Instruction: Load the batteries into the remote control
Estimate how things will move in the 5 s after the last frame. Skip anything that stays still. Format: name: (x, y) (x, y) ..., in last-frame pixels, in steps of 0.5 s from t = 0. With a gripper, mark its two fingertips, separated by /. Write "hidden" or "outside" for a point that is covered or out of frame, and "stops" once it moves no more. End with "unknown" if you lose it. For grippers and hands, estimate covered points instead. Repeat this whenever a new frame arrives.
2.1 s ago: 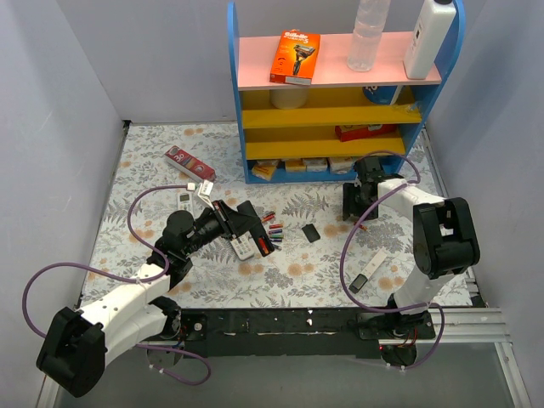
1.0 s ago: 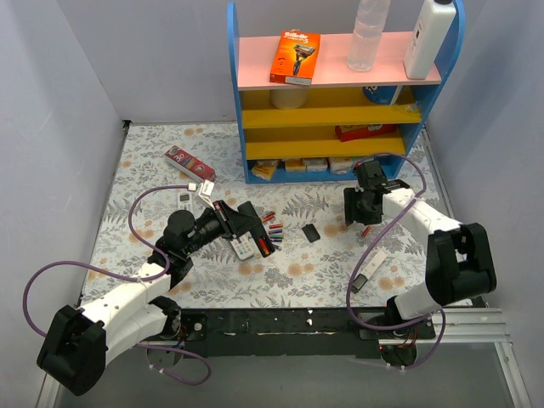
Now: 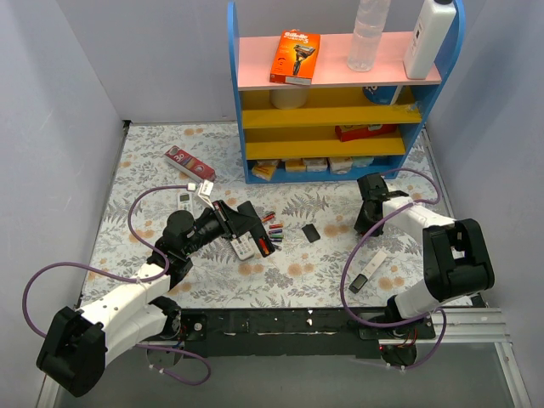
robot's left gripper: (258, 219)/(260, 219) (259, 219)/(261, 219) (263, 217)/(265, 217) (264, 215)/(265, 215) (262, 213)/(264, 213) (262, 216)/(263, 215) (260, 218)/(261, 217) (260, 222)/(260, 221) (262, 224)/(263, 222) (268, 222)/(269, 220) (269, 223)/(270, 221)
robot's right gripper: (362, 231)/(368, 234) (363, 235)/(364, 235) (321, 222)/(322, 222) (271, 238)/(272, 237) (278, 248)/(279, 247) (275, 244)/(276, 243) (273, 246)/(275, 244) (264, 244)/(271, 239) (275, 251)/(281, 237) (287, 261)/(288, 249) (283, 262)/(282, 251)

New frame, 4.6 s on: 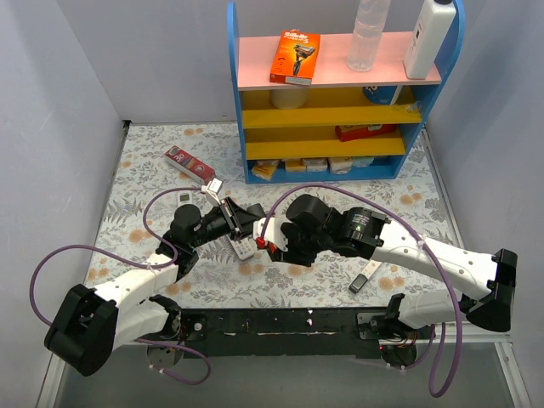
red battery: hidden hidden hidden hidden hidden (269, 247) (270, 241) (271, 239) stops
robot's left gripper: (268, 223)/(269, 221) (269, 223)/(270, 221) (270, 223)/(270, 221) (267, 221)/(268, 220) (265, 223)/(267, 222) (264, 221)/(265, 219) (259, 217)/(260, 215) (258, 216)/(259, 214) (261, 214)/(262, 213) stops
robot's right gripper: (285, 260)/(285, 248) (283, 261)/(282, 252) (281, 255)/(281, 253) (280, 253)/(280, 253) (277, 256)/(277, 255) (276, 254)/(278, 252) (281, 253)/(285, 250) (279, 240)/(292, 230) (271, 242)/(281, 237) (271, 244)/(273, 243) (268, 241)/(271, 239)

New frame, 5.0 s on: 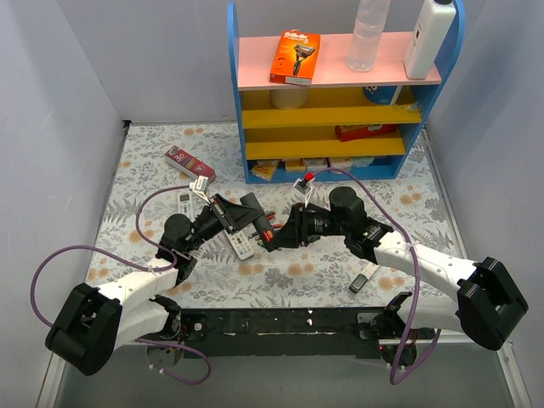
black remote control: (259, 222) (261, 221) (261, 224) (262, 226) (260, 225) (259, 224) (256, 228) (251, 231) stops
red battery: (269, 235) (272, 237) (273, 241) (273, 243) (272, 241) (271, 240) (268, 242) stops
robot's left gripper: (263, 211)/(264, 210) (263, 210)/(263, 209) (264, 213)/(264, 213) (264, 215)/(264, 214) (262, 214)/(262, 213) (261, 213)/(262, 212) (260, 216)/(260, 215) (248, 221)/(250, 220) stops
robot's right gripper: (268, 241)/(271, 239) (266, 236)/(269, 233) (268, 229)/(269, 229) (270, 232)/(274, 229) (274, 239)/(278, 236) (274, 241)/(276, 240) (275, 242)/(280, 238) (295, 227)/(312, 219) (304, 238)/(322, 231) (304, 241)/(319, 235) (307, 238)/(316, 235)

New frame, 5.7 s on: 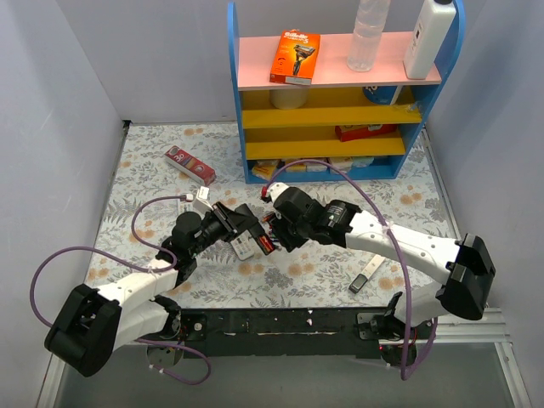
black remote control: (255, 229) (257, 229) (258, 229) (258, 230) (258, 230) (258, 229) (259, 227) (261, 225) (268, 230) (267, 231) (277, 228)
robot's left gripper: (255, 220)/(257, 218) (258, 215)/(259, 214) (258, 215)/(259, 214) (257, 216)/(258, 215) (257, 217)/(258, 216) (257, 217)/(258, 216) (259, 216)/(260, 215) (260, 215)/(261, 214) (262, 224)/(265, 222) (264, 223)/(266, 221) (267, 219)/(269, 217)
robot's right gripper: (283, 241)/(291, 234) (269, 249)/(278, 241) (270, 250)/(278, 242) (269, 249)/(278, 242) (268, 251)/(277, 243) (268, 249)/(276, 242) (269, 246)/(278, 239) (269, 241)/(277, 234) (261, 230)/(278, 215) (259, 243)/(277, 229) (264, 239)/(274, 232)

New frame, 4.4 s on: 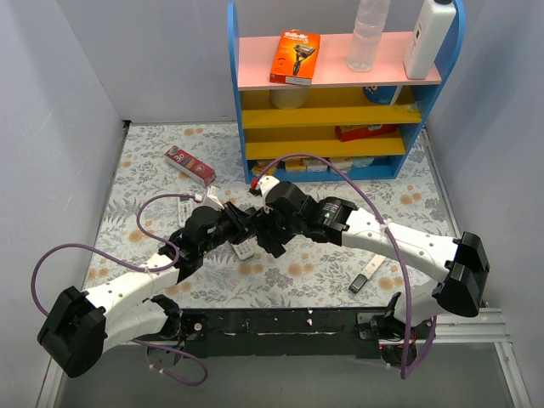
black remote control: (267, 231) (268, 229) (332, 227) (397, 226) (404, 224) stops
slim white remote control: (368, 271) (368, 271) (368, 271) (368, 271) (368, 271) (368, 271) (366, 271) (354, 269) (338, 266) (326, 259) (314, 244)
robot's left gripper: (263, 223)/(265, 221) (267, 219)/(269, 217) (245, 213)/(263, 203) (222, 214)/(246, 205) (218, 214)/(243, 205) (221, 216)/(245, 207) (225, 214)/(249, 206) (233, 214)/(257, 209) (245, 216)/(267, 213) (255, 215)/(275, 216) (267, 220)/(283, 221)
robot's right gripper: (259, 242)/(277, 227) (264, 239)/(274, 232) (319, 229)/(330, 227) (389, 229)/(399, 236) (395, 219)/(413, 232) (386, 213)/(408, 229) (370, 246)/(388, 260) (352, 250)/(360, 254) (328, 245)/(337, 247) (318, 238)/(326, 239) (309, 222)/(316, 222)

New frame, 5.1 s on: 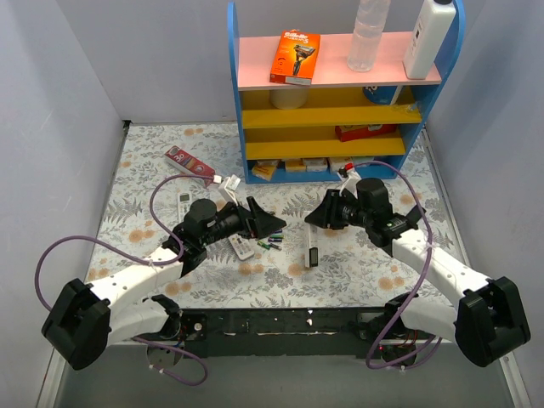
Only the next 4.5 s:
slim white remote control: (311, 241) (305, 232) (302, 228) (301, 224) (297, 212) (287, 216) (286, 218) (288, 217) (286, 214) (284, 211)
robot's left gripper: (270, 221)/(286, 222) (287, 228)/(295, 234) (302, 236)/(305, 239) (306, 237)/(307, 240) (298, 218)/(303, 222) (283, 223)/(290, 228) (282, 224)/(290, 231) (272, 219)/(291, 231) (246, 216)/(265, 217) (254, 215)/(267, 230)
robot's right gripper: (306, 218)/(312, 218) (300, 208)/(305, 207) (298, 204)/(302, 202) (298, 204)/(301, 203) (301, 195)/(315, 192) (289, 198)/(308, 201) (283, 202)/(295, 206) (293, 206)/(299, 209) (305, 198)/(308, 201) (298, 195)/(300, 198)

